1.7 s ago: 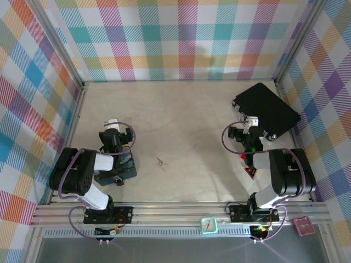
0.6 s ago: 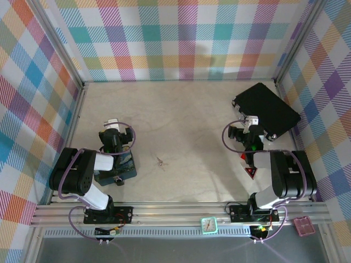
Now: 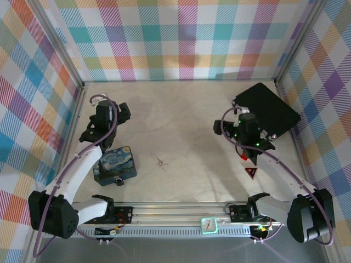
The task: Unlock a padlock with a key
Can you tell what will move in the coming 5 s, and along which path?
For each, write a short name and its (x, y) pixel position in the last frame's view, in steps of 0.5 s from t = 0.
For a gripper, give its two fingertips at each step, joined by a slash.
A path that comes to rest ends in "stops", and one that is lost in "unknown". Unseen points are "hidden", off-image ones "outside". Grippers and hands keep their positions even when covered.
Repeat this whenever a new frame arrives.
blue Starry Night tin box: (115, 165) (117, 164) (138, 143) (161, 124) (167, 119) stops
small black padlock: (119, 181) (121, 180) (141, 158) (163, 139) (169, 134) (168, 134) (168, 134) (168, 134) hidden hidden hidden
silver keys on a ring: (161, 163) (161, 163) (161, 163) (161, 163) hidden hidden hidden (186, 165) (186, 154) hidden hidden
robot's left gripper: (99, 112)/(120, 104) (114, 156)/(132, 146) (140, 130)/(157, 122) (171, 111)/(186, 102) (153, 106)/(165, 95) (125, 109)/(138, 98) (126, 122)/(139, 111) (139, 127)/(151, 116) (171, 137)/(181, 130) (180, 133)/(184, 130) (183, 134)/(183, 134)
robot's right gripper: (219, 121)/(237, 122) (200, 146)/(217, 145) (196, 147)/(213, 145) (188, 156)/(200, 154) (161, 162)/(170, 158) (155, 166)/(163, 161) (161, 162)/(163, 161) (176, 161)/(177, 160) (188, 147)/(188, 147) (187, 145)/(187, 145) (185, 141)/(188, 141)

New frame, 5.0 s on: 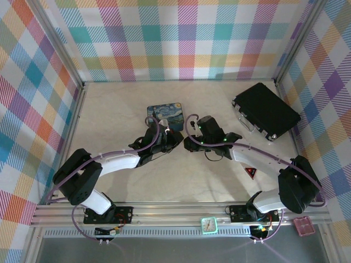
silver keys on a ring: hidden hidden (188, 138) (188, 140) (190, 138) (188, 132) (187, 129) (188, 128) stops
robot's left gripper: (183, 134)/(184, 134) (188, 125)/(188, 125) (188, 124)/(188, 124) (185, 121)/(189, 122) (171, 123)/(178, 118) (179, 124)/(184, 117) (183, 125)/(187, 119) (186, 124)/(187, 122) (185, 122)/(185, 122) (186, 111)/(186, 111) (187, 114)/(187, 114)
robot's right gripper: (185, 141)/(188, 141) (191, 131)/(196, 129) (187, 138)/(190, 136) (188, 136)/(188, 135) (191, 132)/(191, 132) (191, 132)/(191, 131) (191, 130)/(191, 130) (189, 130)/(190, 130) (190, 130)/(196, 125) (199, 124)/(203, 121) (194, 122)/(196, 120)

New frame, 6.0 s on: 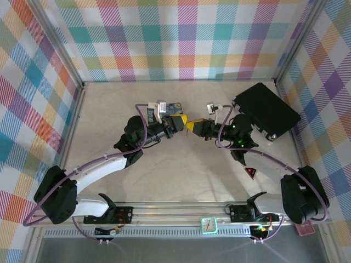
silver keys on a ring: (187, 129) (191, 133) (195, 136) (198, 139) (199, 139) (196, 141) (192, 146) (186, 147) (183, 143) (182, 141) (181, 140)
robot's left gripper: (185, 113)/(185, 113) (174, 111)/(182, 114) (152, 118)/(166, 114) (160, 134)/(171, 132) (166, 132)/(175, 130) (170, 128)/(173, 127) (173, 129)/(173, 129) (174, 127)/(175, 127) stops
robot's right gripper: (187, 123)/(188, 122) (188, 125)/(188, 125) (193, 132)/(193, 132) (200, 139)/(200, 139) (198, 138)/(199, 138) (198, 139)/(198, 139) (192, 146)/(193, 146) (185, 144)/(186, 144) (183, 139)/(183, 139) (182, 138)/(182, 138) (181, 137)/(181, 137)

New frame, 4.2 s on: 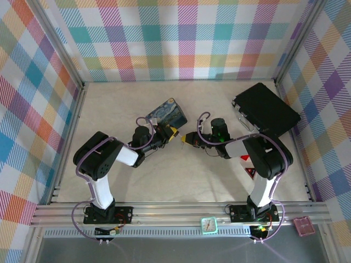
blue Starry Night tin box: (167, 117) (167, 116) (166, 116) (167, 116) (168, 117) (168, 117) (169, 113) (168, 112) (171, 118) (174, 123) (174, 124)
small black padlock: (175, 132) (175, 132) (175, 132) (175, 131) (176, 132) (177, 131) (173, 125) (170, 121) (174, 131) (176, 141) (175, 145)
silver keys on a ring: (182, 141) (182, 141) (181, 140) (181, 140) (180, 138) (179, 137) (176, 130) (173, 127) (177, 136) (180, 145) (180, 147)
robot's left gripper: (175, 129)/(175, 128) (175, 128)/(175, 127) (175, 127)/(175, 127) (176, 128)/(176, 127) (176, 129)/(176, 128) (177, 129)/(177, 128) (175, 121)/(176, 121) (171, 117)/(171, 116) (175, 126)/(175, 125) (176, 135)/(176, 134) (167, 137)/(176, 133)
robot's right gripper: (182, 138)/(182, 138) (181, 137)/(181, 137) (181, 137)/(181, 137) (181, 137)/(181, 137) (181, 135)/(182, 135) (181, 133)/(181, 134) (178, 126)/(178, 126) (174, 122)/(174, 122) (178, 130)/(179, 134) (188, 134)/(192, 138) (189, 139)/(196, 140)

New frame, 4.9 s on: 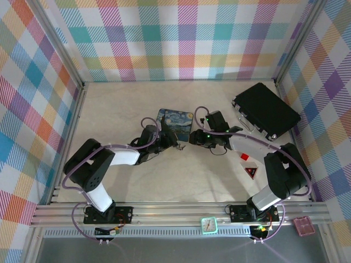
robot's left gripper: (169, 139)/(176, 135) (144, 130)/(153, 124) (133, 131)/(141, 124) (130, 133)/(138, 125) (130, 122)/(138, 115) (145, 121)/(153, 116) (154, 122)/(162, 118) (156, 121)/(163, 116) (149, 120)/(155, 115) (163, 136)/(166, 133) (165, 133)/(168, 130)
robot's right gripper: (190, 139)/(196, 140) (174, 145)/(181, 142) (171, 147)/(177, 140) (173, 143)/(177, 139) (175, 142)/(176, 141) (177, 144)/(177, 142) (171, 140)/(172, 139) stops

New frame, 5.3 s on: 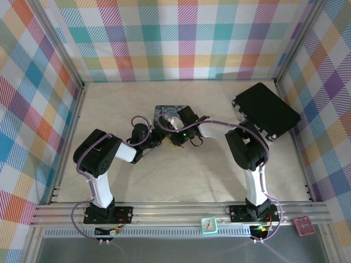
small black padlock: (169, 136) (171, 137) (172, 138) (173, 138) (171, 137) (167, 137) (162, 137) (163, 144) (169, 155) stops
silver keys on a ring: (178, 145) (178, 145) (178, 145) (178, 145) (177, 144) (173, 143) (169, 141) (170, 148) (174, 159) stops
robot's left gripper: (166, 131)/(169, 127) (168, 129)/(170, 127) (170, 129)/(170, 129) (170, 129)/(171, 129) (168, 128)/(168, 128) (163, 128)/(163, 128) (155, 128)/(155, 128) (156, 132)/(156, 132) (167, 147)/(167, 147) (162, 146)/(170, 143) (141, 129)/(159, 123)
robot's right gripper: (171, 140)/(172, 139) (171, 140)/(172, 139) (171, 139)/(172, 139) (173, 129)/(183, 125) (186, 117)/(198, 119) (185, 118)/(195, 122) (185, 118)/(194, 123) (182, 114)/(196, 116) (207, 121)/(226, 120) (234, 130)/(253, 131) (234, 124)/(253, 125)

